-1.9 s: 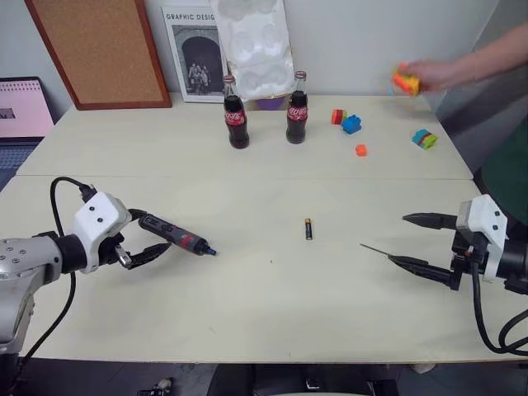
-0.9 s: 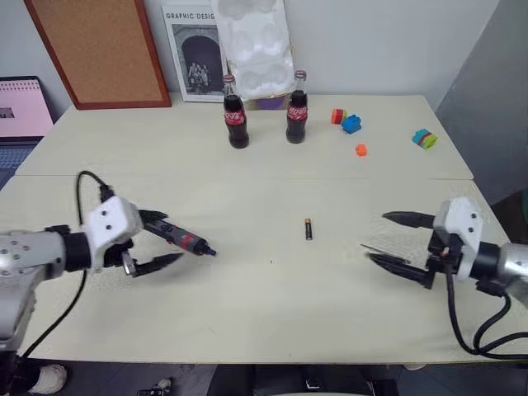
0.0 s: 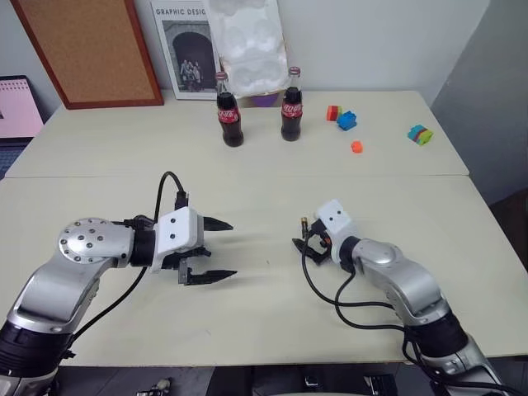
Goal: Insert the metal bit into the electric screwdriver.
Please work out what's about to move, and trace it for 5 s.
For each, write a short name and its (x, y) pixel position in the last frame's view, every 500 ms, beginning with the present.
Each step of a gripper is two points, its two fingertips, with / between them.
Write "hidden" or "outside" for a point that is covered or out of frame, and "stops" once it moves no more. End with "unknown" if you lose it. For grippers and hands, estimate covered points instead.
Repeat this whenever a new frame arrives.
black electric screwdriver: (172, 236) (173, 235) hidden (171, 237) (170, 237) (168, 238) (172, 236) (173, 236) (172, 236) (173, 236) (190, 237)
black and gold battery: (306, 229) (304, 226) (358, 224) (411, 220) (431, 218) (426, 217) (430, 219) stops
left gripper: (238, 271)/(233, 229) (245, 268)/(241, 224) (273, 258)/(266, 213) (310, 262)/(306, 215) (307, 256)/(305, 210) (263, 239)/(262, 196) (202, 258)/(215, 217) (181, 268)/(201, 230) (183, 269)/(204, 233) (185, 263)/(199, 238) (203, 255)/(212, 237)
right gripper: (292, 239)/(314, 223) (301, 230)/(308, 225) (356, 229)/(362, 223) (408, 225)/(415, 219) (421, 224)/(434, 211) (400, 227)/(427, 197) (350, 270)/(365, 228) (322, 295)/(331, 247) (318, 299)/(328, 251) (320, 298)/(330, 251) (327, 294)/(338, 247)

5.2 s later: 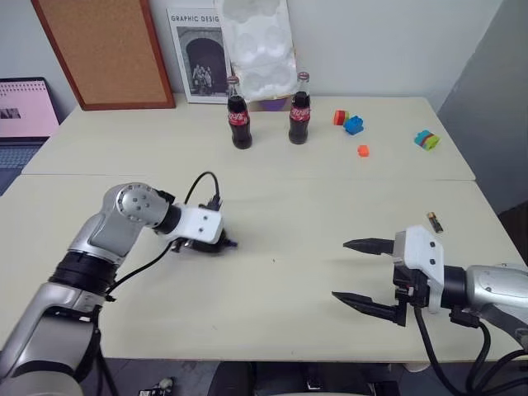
black electric screwdriver: (200, 238) (285, 204) (303, 208) (298, 211) (295, 212) (296, 214) (296, 213) (297, 212) (300, 213) (304, 217) (306, 224)
long metal bit: hidden (385, 253) (385, 253) (383, 252) (382, 252) (383, 252) (381, 247) (378, 231) (360, 194) (344, 162) (337, 163)
left gripper: (214, 252)/(222, 235) (310, 197)/(303, 177) (325, 194)/(313, 179) (314, 198)/(300, 183) (311, 199)/(296, 185) (313, 202)/(298, 187) (312, 201)/(298, 187) (315, 200)/(302, 186) (318, 201)/(305, 186) (323, 204)/(309, 188) (323, 214)/(311, 197)
right gripper: (332, 292)/(342, 244) (363, 266)/(380, 223) (362, 259)/(380, 215) (373, 260)/(388, 218) (390, 262)/(402, 229) (382, 263)/(392, 238) (381, 254)/(383, 245) (380, 235)/(382, 231) (359, 200)/(361, 196) (340, 168)/(342, 165) (332, 171)/(335, 167)

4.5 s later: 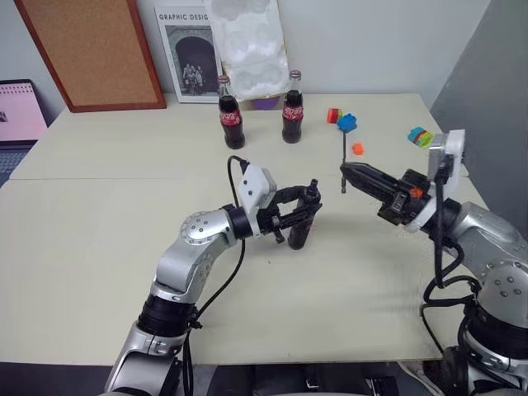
black electric screwdriver: (304, 217) (306, 224) (308, 231) (308, 234) (308, 234) stops
long metal bit: (344, 162) (337, 163) (330, 164) (321, 169) (318, 176) (316, 177) (314, 176) (309, 179) (305, 184) stops
left gripper: (323, 204)/(309, 188) (323, 214)/(311, 197) (323, 225)/(313, 205) (322, 229)/(313, 209) (322, 229)/(313, 208) (320, 230)/(311, 209) (316, 232)/(306, 210) stops
right gripper: (340, 168)/(342, 165) (332, 171)/(335, 167) (324, 174)/(327, 170) (316, 179)/(319, 175) (313, 184)/(316, 180) (312, 185)/(314, 181) (310, 185)/(312, 181) (304, 189)/(307, 184) (301, 192)/(304, 188) (303, 195)/(306, 191) (304, 198)/(306, 194)

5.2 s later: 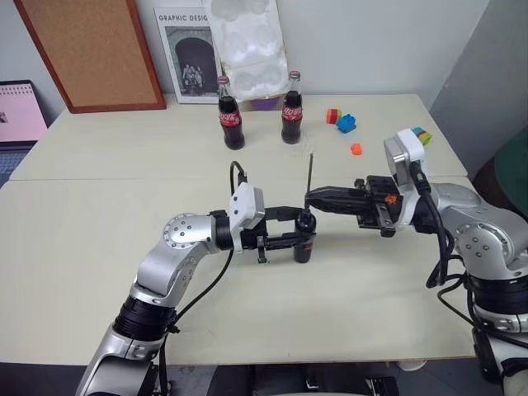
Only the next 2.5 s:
black electric screwdriver: (304, 236) (305, 237) (306, 237) (297, 219) (273, 209) (262, 205)
long metal bit: (309, 182) (309, 188) (312, 192) (299, 172) (311, 196) (317, 212)
left gripper: (316, 233)/(307, 212) (317, 236)/(309, 213) (318, 234)/(309, 212) (308, 216)/(299, 195) (290, 215)/(289, 197) (281, 216)/(285, 200)
right gripper: (305, 199)/(307, 194) (306, 203)/(308, 199) (312, 228)/(307, 196) (335, 221)/(337, 183) (347, 236)/(357, 197) (354, 245)/(370, 205)

